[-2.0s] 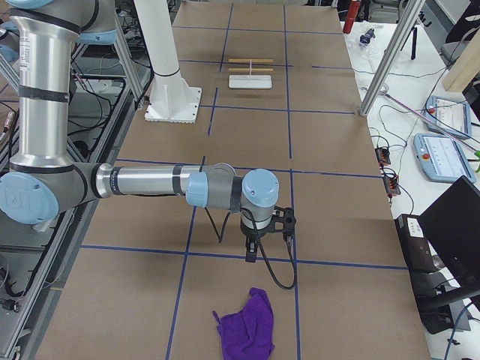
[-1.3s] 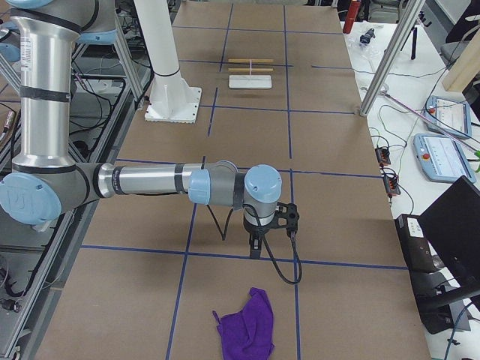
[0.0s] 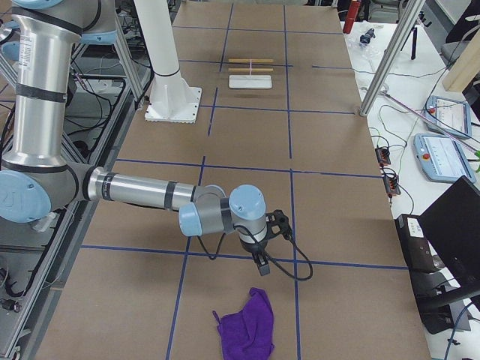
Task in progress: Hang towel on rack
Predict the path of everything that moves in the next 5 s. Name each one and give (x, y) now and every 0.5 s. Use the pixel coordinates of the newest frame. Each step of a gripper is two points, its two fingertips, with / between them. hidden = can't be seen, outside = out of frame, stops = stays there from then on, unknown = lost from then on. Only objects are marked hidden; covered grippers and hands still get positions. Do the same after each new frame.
purple towel: (248, 329) (248, 329) (248, 329) (248, 329) (248, 329) (252, 328) (257, 323) (267, 269) (275, 216) (277, 162) (279, 122)
robot's left gripper: outside outside outside outside outside outside outside outside outside outside/(288, 4) (289, 25)/(290, 26)
robot's right gripper: (253, 249)/(263, 274) (241, 289)/(252, 313) (233, 304)/(243, 324) (227, 308)/(235, 324) (218, 317)/(225, 329) (225, 321)/(225, 322) (238, 309)/(238, 309) (264, 265)/(264, 266) (280, 193)/(280, 193) (281, 129)/(281, 129) (282, 97)/(282, 97)

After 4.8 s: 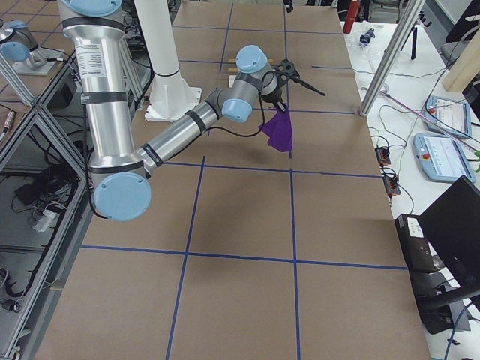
purple towel: (279, 131) (279, 109) (276, 93) (275, 86) (274, 81) (272, 79) (270, 78) (269, 77) (268, 77) (268, 77) (266, 84)
robot's left gripper: (291, 13)/(289, 15) (287, 39)/(292, 40) (284, 48)/(293, 49) (271, 63)/(279, 65) (266, 67)/(275, 69) (266, 67)/(275, 68) (267, 67)/(276, 68) (267, 67)/(276, 68) (268, 68)/(274, 69) (269, 70)/(269, 70) (269, 69)/(269, 69)
robot's right gripper: (282, 108)/(282, 108) (281, 86)/(281, 86) (277, 71)/(277, 72) (276, 62)/(276, 62) (275, 58)/(275, 58) (271, 56)/(271, 57) (269, 55)/(269, 55) (268, 54)/(268, 54) (268, 53)/(268, 53) (268, 53)/(268, 53) (266, 54)/(268, 58)

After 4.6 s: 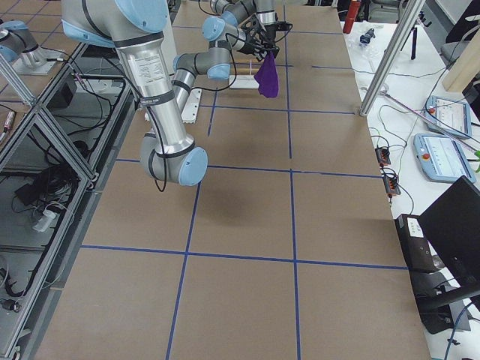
purple towel: (268, 76) (265, 88) (262, 95) (259, 91) (257, 78) (258, 72) stops
robot's left gripper: (269, 70)/(269, 70) (269, 69)/(269, 69) (266, 65)/(266, 65) (262, 58)/(262, 58) (261, 48)/(261, 48) (262, 44)/(262, 44) (263, 46)/(263, 46) (268, 42)/(266, 45) (269, 28)/(267, 33) (269, 10)/(267, 15) outside/(264, 2)
robot's right gripper: (268, 54)/(268, 54) (264, 55)/(268, 61) (258, 60)/(265, 75) (266, 86)/(272, 101) (269, 124)/(279, 138) (265, 162)/(276, 178) (265, 182)/(276, 200) (265, 209)/(275, 230) (260, 222)/(266, 246) (257, 224)/(261, 249) (257, 224)/(261, 249)

